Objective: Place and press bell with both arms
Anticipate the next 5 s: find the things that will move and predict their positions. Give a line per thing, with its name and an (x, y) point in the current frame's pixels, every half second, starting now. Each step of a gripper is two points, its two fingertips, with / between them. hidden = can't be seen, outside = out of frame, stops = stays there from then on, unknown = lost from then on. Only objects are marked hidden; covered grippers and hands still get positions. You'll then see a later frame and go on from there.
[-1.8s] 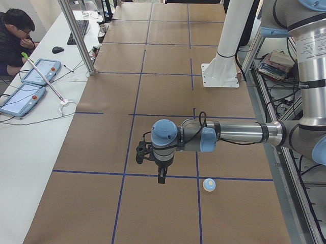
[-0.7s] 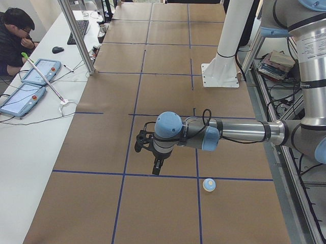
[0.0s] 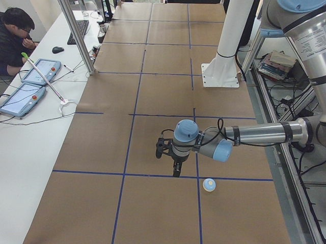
small blue bell: (209, 185) (209, 185) (209, 185) (209, 185) (208, 184) (207, 182) (206, 180) (187, 161) (165, 141) (144, 121) (142, 100)
robot's left gripper: (175, 174)/(177, 157) (192, 185)/(193, 168) (200, 189)/(203, 173) (205, 191)/(208, 176) (208, 193)/(211, 178) (208, 193)/(212, 179) (204, 186)/(208, 175) (185, 169)/(188, 158) (163, 150)/(167, 140) (143, 127)/(146, 118) (139, 102)/(141, 95)

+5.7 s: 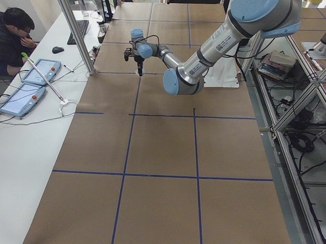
robot's left gripper: (141, 77)/(141, 71) (146, 75)/(146, 69) (146, 74)/(147, 67) (143, 73)/(143, 65) (137, 86)/(139, 78) (134, 110)/(138, 99) (131, 144)/(137, 130) (147, 176)/(151, 158) (151, 176)/(154, 158) stops
robot's right gripper: (168, 6)/(167, 3) (168, 6)/(167, 3) (168, 6)/(167, 2) (167, 6)/(167, 3) (163, 10)/(162, 7) (156, 19)/(156, 16) (153, 36)/(153, 32) (152, 50)/(153, 45) (147, 65)/(148, 61) (145, 70)/(145, 70) (145, 71)/(145, 71)

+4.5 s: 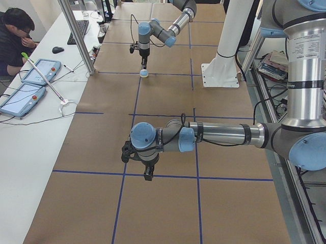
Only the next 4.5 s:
robot's left gripper: (151, 176)/(154, 157) (151, 175)/(155, 156) (151, 175)/(155, 156) (152, 175)/(155, 157) (151, 174)/(154, 156) (148, 172)/(151, 153) (145, 169)/(148, 151) (144, 171)/(148, 154) (149, 177)/(152, 159) (155, 180)/(157, 162)
robot's right gripper: (145, 70)/(145, 70) (145, 71)/(145, 71) (146, 72)/(146, 72) (144, 71)/(144, 71) (139, 65)/(139, 64) (134, 51)/(135, 47) (140, 30)/(140, 25) (154, 12)/(152, 8) (164, 6)/(162, 1) (165, 5)/(163, 1)

